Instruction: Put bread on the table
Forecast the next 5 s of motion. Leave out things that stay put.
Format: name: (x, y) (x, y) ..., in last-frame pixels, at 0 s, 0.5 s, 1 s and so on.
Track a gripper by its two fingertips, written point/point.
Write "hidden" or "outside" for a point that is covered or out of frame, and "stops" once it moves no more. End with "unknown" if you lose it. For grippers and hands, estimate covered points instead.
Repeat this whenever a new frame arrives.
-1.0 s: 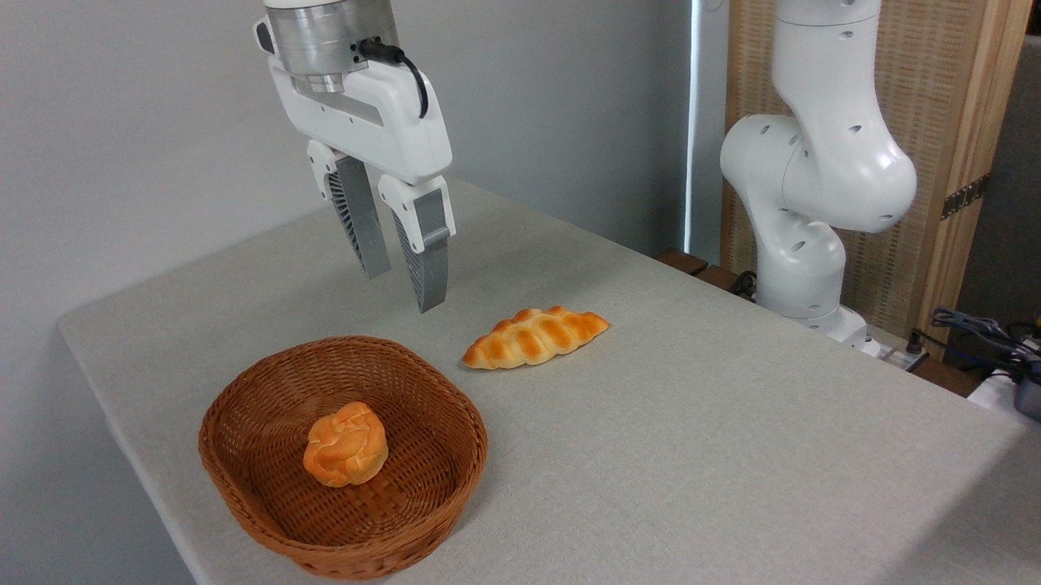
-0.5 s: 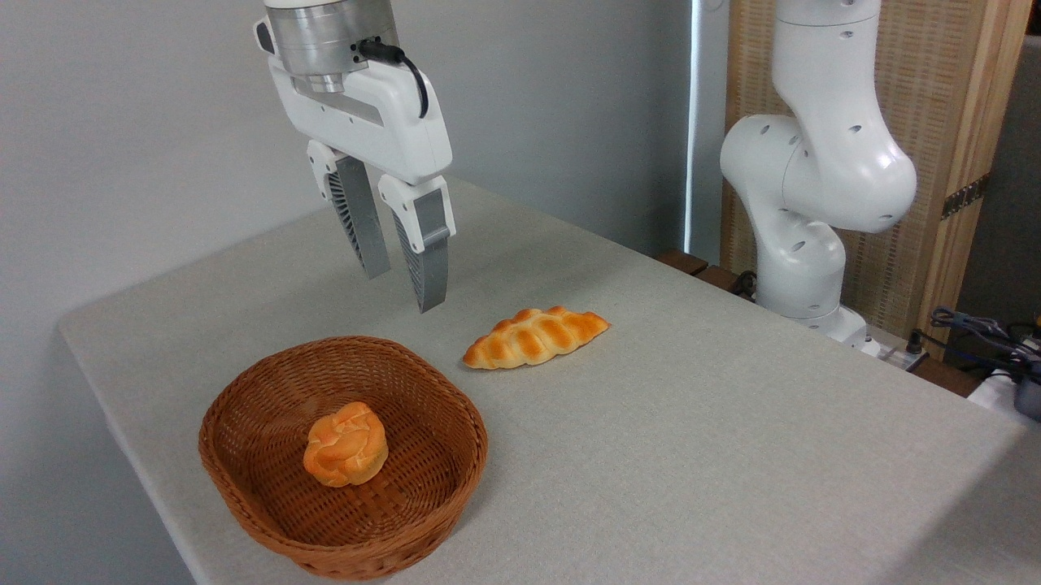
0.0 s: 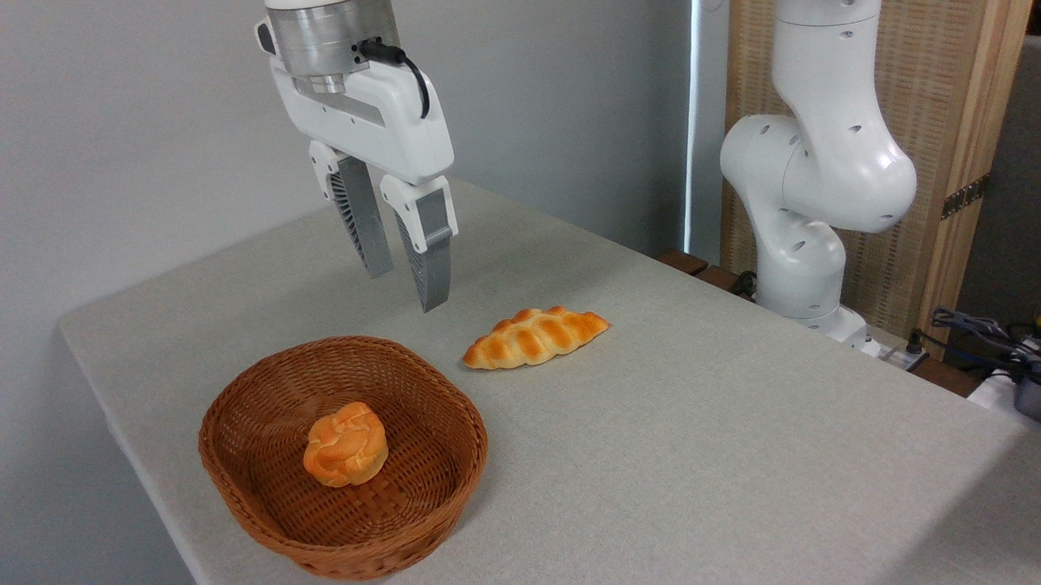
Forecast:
round orange bread roll: (345, 444) (345, 444) (345, 444) (345, 444) (345, 444) (345, 444) (345, 444) (345, 444) (344, 446) (339, 431) (402, 401)
gripper: (381, 273)/(436, 307) (359, 288)/(413, 325) (338, 302)/(391, 343) (311, 333)/(363, 377) (320, 374)/(369, 418) (314, 384)/(355, 429) (322, 399)/(359, 444) (330, 415)/(363, 459) (335, 424)/(360, 458) (332, 408)/(354, 436) (391, 376)/(416, 403)

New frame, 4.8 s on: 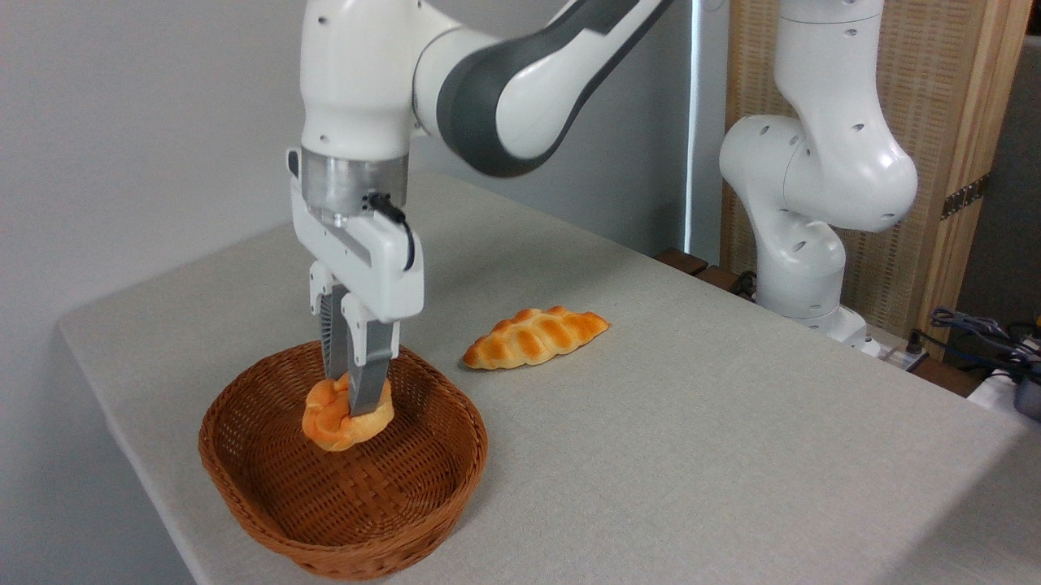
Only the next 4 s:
round orange bread roll: (348, 411) (482, 386) (572, 376) (586, 384) (588, 385) stops
gripper: (338, 385)/(363, 413) (469, 363)/(497, 388) (555, 351)/(589, 380) (565, 354)/(605, 391) (552, 347)/(595, 386) (520, 330)/(571, 372) (482, 314)/(535, 354) (442, 297)/(496, 336) (402, 281)/(457, 317)

